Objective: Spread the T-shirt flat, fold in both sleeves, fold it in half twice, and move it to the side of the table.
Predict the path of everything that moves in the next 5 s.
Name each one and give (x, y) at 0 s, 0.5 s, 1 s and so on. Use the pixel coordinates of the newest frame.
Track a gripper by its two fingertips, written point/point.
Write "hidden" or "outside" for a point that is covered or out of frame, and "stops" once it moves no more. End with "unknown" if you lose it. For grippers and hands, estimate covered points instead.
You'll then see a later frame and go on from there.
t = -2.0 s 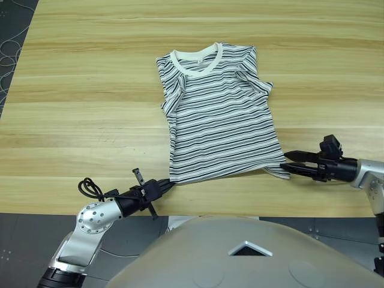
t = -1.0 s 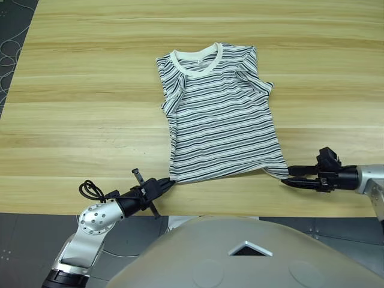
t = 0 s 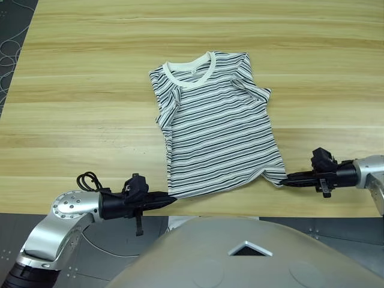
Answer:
black-and-white striped T-shirt: (215, 126) (213, 116) (210, 105) (208, 95) (206, 91) (203, 87) (202, 85) (202, 85) (202, 85) (203, 86) (217, 102)
left gripper: (176, 197)/(177, 199) (168, 159)/(169, 160) (160, 121)/(162, 121) (152, 83)/(154, 82) (150, 77)/(153, 76) (148, 71)/(151, 70) (147, 68)/(152, 65) (134, 54)/(141, 48) (124, 34)/(133, 29) (151, 38)/(163, 40) (183, 90)/(192, 97)
right gripper: (279, 182)/(283, 179) (272, 147)/(275, 145) (265, 112)/(267, 110) (257, 77)/(259, 76) (254, 69)/(256, 68) (251, 61)/(253, 60) (245, 56)/(252, 55) (244, 37)/(261, 33) (241, 29)/(260, 19) (216, 82)/(229, 67) (222, 119)/(231, 102)

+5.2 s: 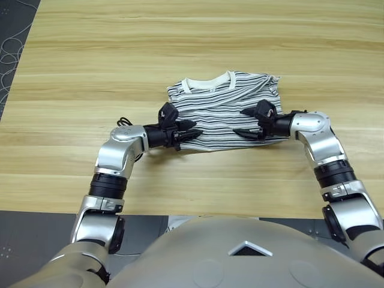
black-and-white striped T-shirt: (226, 112) (227, 113) (227, 112) (226, 112) (225, 111) (225, 112) (225, 111) (225, 110) (224, 108) (221, 105) (220, 103)
left gripper: (196, 123)/(203, 131) (193, 112)/(200, 121) (189, 90)/(198, 97) (184, 62)/(194, 66) (208, 71)/(215, 82) (204, 79)/(211, 89) (209, 90)/(217, 99) (218, 102)/(226, 111) (221, 106)/(229, 114) (219, 104)/(228, 112) (215, 102)/(224, 110)
right gripper: (233, 130)/(240, 112) (232, 132)/(239, 113) (232, 132)/(238, 113) (231, 132)/(237, 113) (228, 127)/(236, 111) (228, 130)/(236, 113) (247, 126)/(260, 116) (271, 119)/(289, 120) (276, 110)/(295, 117) (268, 99)/(285, 109) (263, 89)/(278, 101)

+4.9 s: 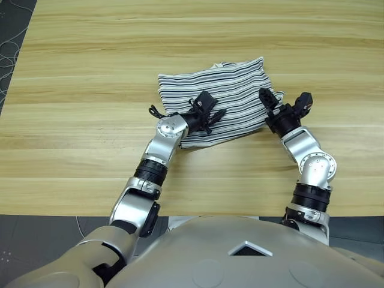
black-and-white striped T-shirt: (220, 103) (224, 101) (228, 99) (228, 97) (213, 96) (201, 97) (201, 98) (201, 98) (204, 94) (210, 84) (217, 74)
left gripper: (217, 102)/(226, 110) (206, 104)/(216, 111) (196, 105)/(205, 112) (188, 105)/(198, 112) (191, 102)/(202, 108) (184, 103)/(196, 109) (183, 100)/(194, 106) (181, 97)/(191, 104) (166, 88)/(177, 95) (132, 68)/(146, 76) (98, 49)/(115, 56)
right gripper: (262, 89)/(277, 102) (267, 89)/(279, 99) (272, 89)/(281, 95) (267, 88)/(273, 91) (223, 88)/(227, 89) (187, 106)/(191, 107) (190, 103)/(197, 100) (194, 99)/(203, 93) (198, 97)/(208, 89) (205, 96)/(212, 89) (211, 96)/(216, 89)

